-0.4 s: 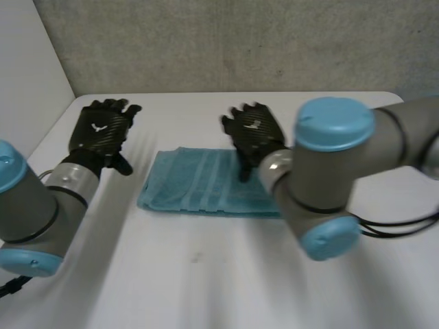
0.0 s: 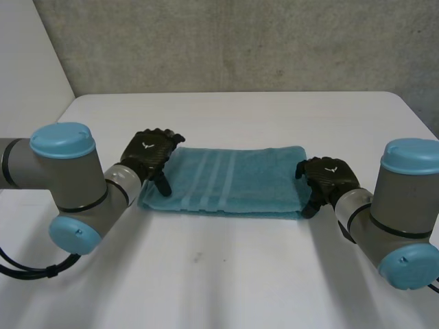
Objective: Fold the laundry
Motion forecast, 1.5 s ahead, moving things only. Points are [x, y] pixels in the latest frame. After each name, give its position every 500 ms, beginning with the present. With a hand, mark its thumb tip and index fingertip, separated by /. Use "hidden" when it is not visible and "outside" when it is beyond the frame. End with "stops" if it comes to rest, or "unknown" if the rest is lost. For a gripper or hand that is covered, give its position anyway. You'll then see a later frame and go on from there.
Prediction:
teal towel: [226, 182] [230, 182] [220, 184] [211, 186]
left hand: [167, 193]/[184, 140] [151, 196]/[163, 138] [137, 187]/[147, 128] [123, 178]/[130, 117]
right hand: [305, 215]/[298, 176] [311, 212]/[310, 191] [245, 212]/[234, 187] [180, 212]/[158, 182]

